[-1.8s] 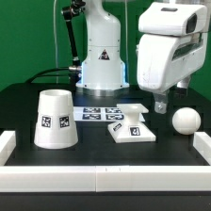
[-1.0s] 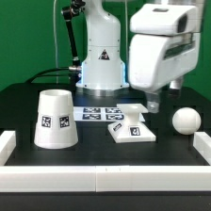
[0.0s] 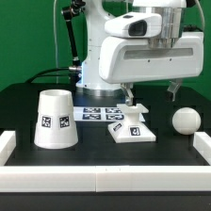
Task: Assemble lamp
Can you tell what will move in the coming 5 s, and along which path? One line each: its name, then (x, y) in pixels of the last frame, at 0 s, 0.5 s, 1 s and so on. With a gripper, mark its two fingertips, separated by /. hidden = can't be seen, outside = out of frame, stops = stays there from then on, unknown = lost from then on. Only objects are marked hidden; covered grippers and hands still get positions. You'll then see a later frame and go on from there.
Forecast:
white lamp base: (132, 126) (132, 126) (132, 126) (132, 126) (133, 126) (133, 126) (134, 126) (134, 126) (134, 127) (136, 137) (143, 143)
gripper: (134, 105)/(166, 101) (131, 100)/(161, 97) (119, 103)/(151, 101) (113, 104)/(145, 103) (115, 110)/(147, 108) (119, 112)/(150, 110) (119, 114)/(150, 111) (123, 113)/(147, 111) (123, 113)/(147, 111) (128, 123)/(154, 121) (127, 128)/(155, 125)

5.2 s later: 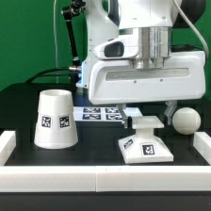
white lamp base: (146, 143) (169, 150) (193, 157) stops
gripper: (132, 127)/(161, 125) (162, 136)/(194, 134) (179, 143)/outside (179, 144)/outside (167, 124)/(209, 122) (169, 112)/(208, 110) (171, 108)/(209, 108) (170, 109)/(205, 110) (165, 109)/(200, 110) (169, 111)/(203, 112) (166, 111)/(200, 114)

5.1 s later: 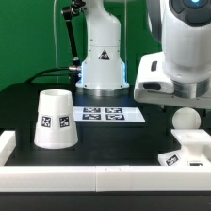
white lamp bulb: (186, 121) (186, 121) (186, 121) (186, 121) (185, 120) (183, 121) (173, 107) (172, 102) (175, 99) (178, 97) (173, 90)
gripper: (168, 111)/(201, 114) (170, 112)/(204, 115) (174, 117)/(208, 120) (170, 120)/(202, 123) (170, 122)/(200, 125) (170, 122)/(197, 125) (159, 109)/(188, 110) (159, 109)/(190, 110) (159, 98)/(192, 96) (164, 95)/(198, 92) (154, 86)/(189, 83)

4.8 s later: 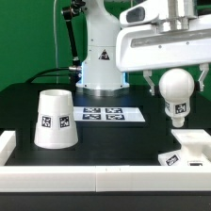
white lamp bulb: (177, 94) (170, 84) (177, 82) (185, 85) (193, 87) (196, 92) (194, 100) (195, 105) stops
gripper: (159, 93)/(193, 90) (153, 86)/(187, 84) (160, 78)/(195, 77) (175, 80)/(209, 78) (178, 82)/outside (179, 89)/outside (179, 95)/outside (181, 100)/outside (178, 100)/outside (179, 85)/outside (180, 82)/outside

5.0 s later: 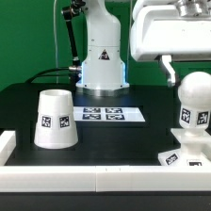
gripper: (180, 82)/outside (172, 94)/outside (174, 97)/outside (174, 99)/outside (177, 99)/outside (177, 97)/outside (180, 95)/outside (189, 94)/(209, 101) (198, 94)/outside (187, 94)/outside (178, 95)/outside

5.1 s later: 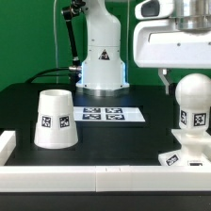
gripper: (176, 95)/outside (174, 97)/outside (176, 100)/outside (187, 101)/(207, 93) (193, 100)/(202, 91) (192, 101)/(198, 92) (184, 98)/(202, 93) (178, 98)/(209, 96) (175, 97)/outside (174, 96)/outside (178, 94)/(209, 100)

